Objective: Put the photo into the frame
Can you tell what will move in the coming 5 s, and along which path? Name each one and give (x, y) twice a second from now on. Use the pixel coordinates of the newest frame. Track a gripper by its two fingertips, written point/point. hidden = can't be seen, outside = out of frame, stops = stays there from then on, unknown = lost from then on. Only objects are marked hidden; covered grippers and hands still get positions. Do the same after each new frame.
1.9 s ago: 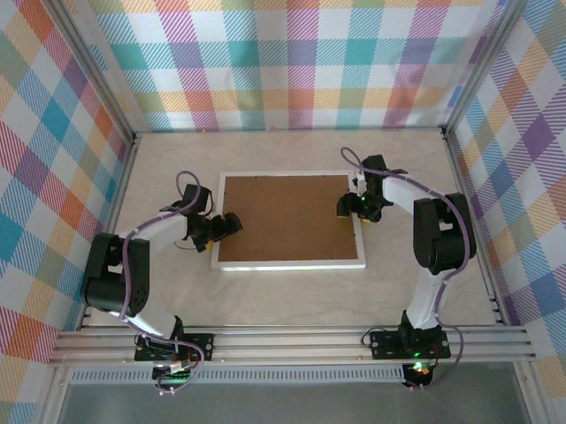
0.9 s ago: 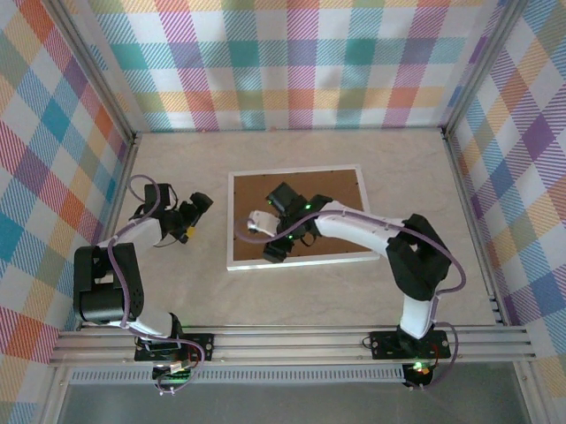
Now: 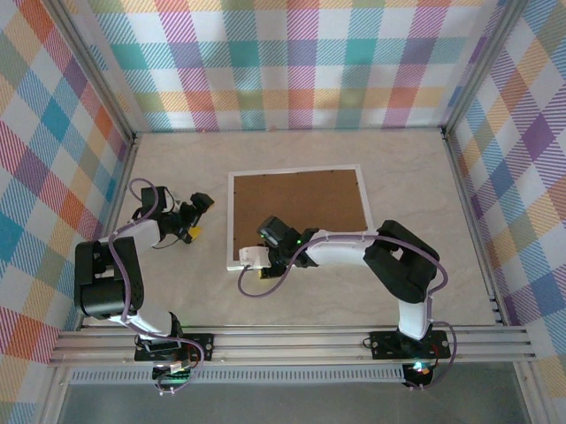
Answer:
white picture frame with photo: (298, 214) (296, 212) (297, 210) (297, 208) (298, 207) (298, 203) (298, 200) (298, 197) (297, 195) (300, 187) (304, 178)
robot's left gripper: (202, 228)/(214, 205) (213, 233)/(227, 211) (214, 234)/(227, 212) (227, 233)/(238, 212) (235, 232)/(243, 213) (233, 224)/(237, 217) (235, 219)/(238, 213) (235, 217)/(239, 211) (233, 215)/(237, 210) (221, 215)/(233, 193) (189, 213)/(196, 189)
robot's right gripper: (260, 272)/(259, 258) (256, 265)/(255, 254) (257, 259)/(257, 257) (258, 253)/(258, 251) (258, 251)/(258, 249) (255, 245)/(255, 244) (256, 249)/(261, 228) (262, 246)/(267, 226) (263, 233)/(265, 225) (265, 232)/(266, 224) (260, 201)/(264, 193)

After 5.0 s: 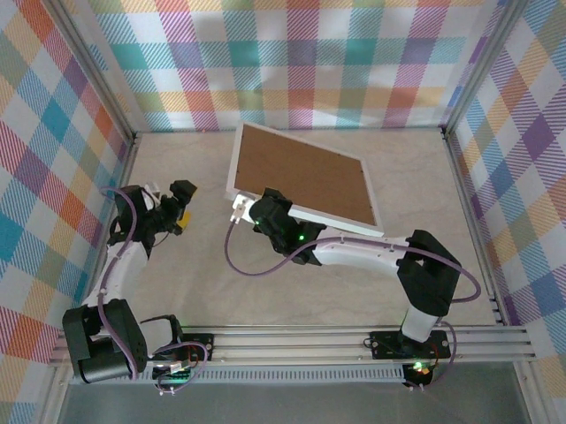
white picture frame with photo: (304, 178) (288, 165) (307, 147) (334, 143) (345, 165) (342, 185) (326, 204) (323, 208) (323, 208) (323, 208) (316, 207)
robot's left gripper: (189, 213)/(196, 189) (191, 218)/(197, 193) (189, 216)/(196, 193) (189, 218)/(196, 194) (190, 218)/(198, 195) (209, 217)/(221, 195) (218, 217)/(232, 197) (224, 224)/(240, 204) (227, 223)/(244, 203) (218, 214)/(239, 194) (215, 213)/(236, 193)
robot's right gripper: (261, 202)/(265, 193) (242, 181)/(247, 172) (307, 132)/(318, 128) (360, 158)/(368, 162) (382, 180)/(385, 186) (386, 216)/(389, 223) (377, 232)/(379, 238) (376, 221)/(384, 243) (378, 201)/(403, 218) (375, 193)/(401, 196) (384, 200)/(406, 200)

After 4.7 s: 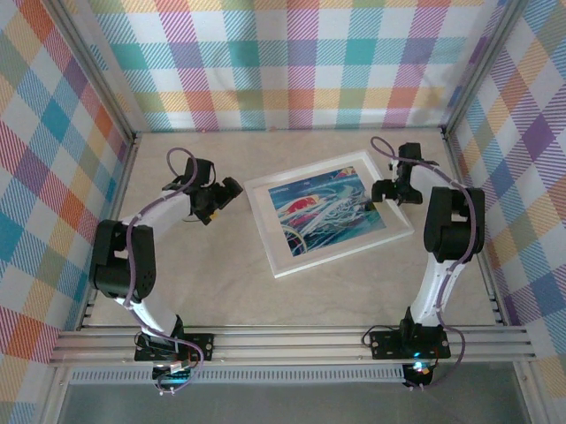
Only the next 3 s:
white picture frame with photo: (323, 208) (311, 206) (299, 204) stops
robot's left gripper: (216, 213)/(237, 193) (214, 213)/(235, 193) (201, 213)/(220, 192) (180, 216)/(203, 196) (156, 228)/(184, 213) (169, 217)/(198, 210) (174, 215)/(204, 210)
robot's right gripper: (379, 198)/(406, 199) (386, 201)/(397, 202) (367, 208)/(372, 209) (360, 208)/(380, 213) (379, 213)/(407, 219) (379, 206)/(408, 209) (379, 203)/(408, 205)

